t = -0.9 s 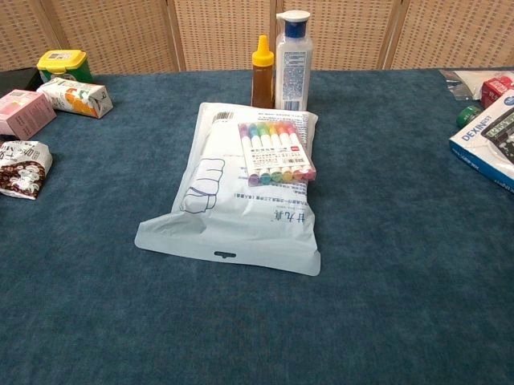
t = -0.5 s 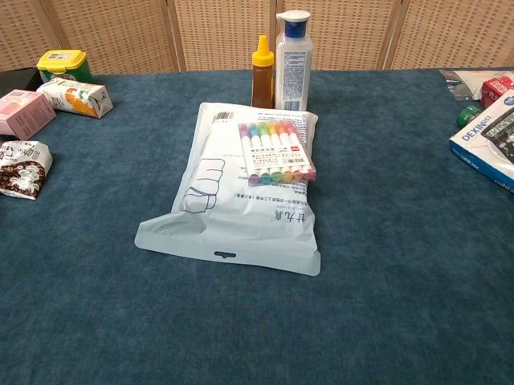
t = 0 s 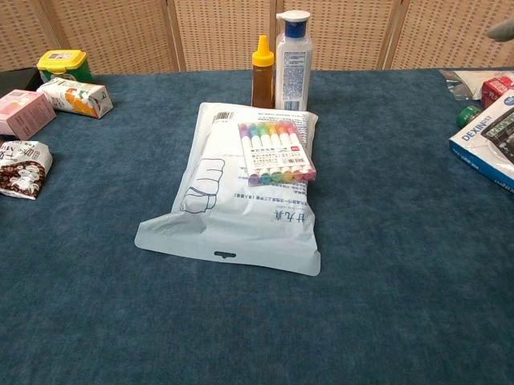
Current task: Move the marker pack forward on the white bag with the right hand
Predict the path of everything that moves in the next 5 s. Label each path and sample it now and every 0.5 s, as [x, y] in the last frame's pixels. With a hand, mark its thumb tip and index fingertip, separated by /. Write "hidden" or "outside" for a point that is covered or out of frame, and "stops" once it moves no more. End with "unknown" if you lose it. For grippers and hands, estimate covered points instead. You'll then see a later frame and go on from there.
colorful marker pack: [276, 154] [276, 154] [276, 154] [276, 154] [273, 150] [273, 145] [274, 144] [274, 144] [274, 143] [283, 136] [288, 132]
right robot hand: [487, 34]/[474, 0] [394, 118]/[366, 43] [329, 162]/[294, 75] [301, 180]/[267, 99] [301, 175]/[272, 101] [333, 140]/[307, 70] [316, 149]/[283, 71] [271, 176]/[237, 97] [261, 174]/[231, 101] [288, 159]/[262, 91] [306, 159]/[278, 96]

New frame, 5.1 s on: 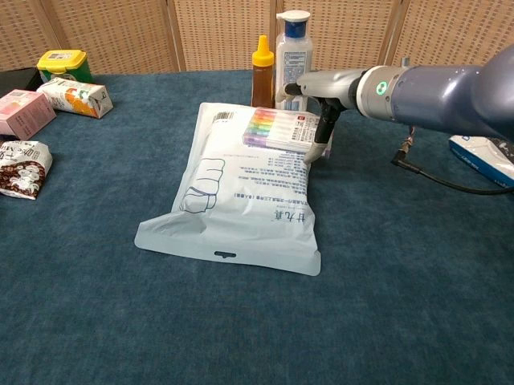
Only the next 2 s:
colorful marker pack: [288, 132] [288, 130] [289, 130] [309, 100] [341, 5]
right robot hand: [305, 161]/[277, 99] [304, 156]/[279, 104] [303, 156]/[281, 104] [324, 130]/[303, 75] [356, 43]/[336, 0]

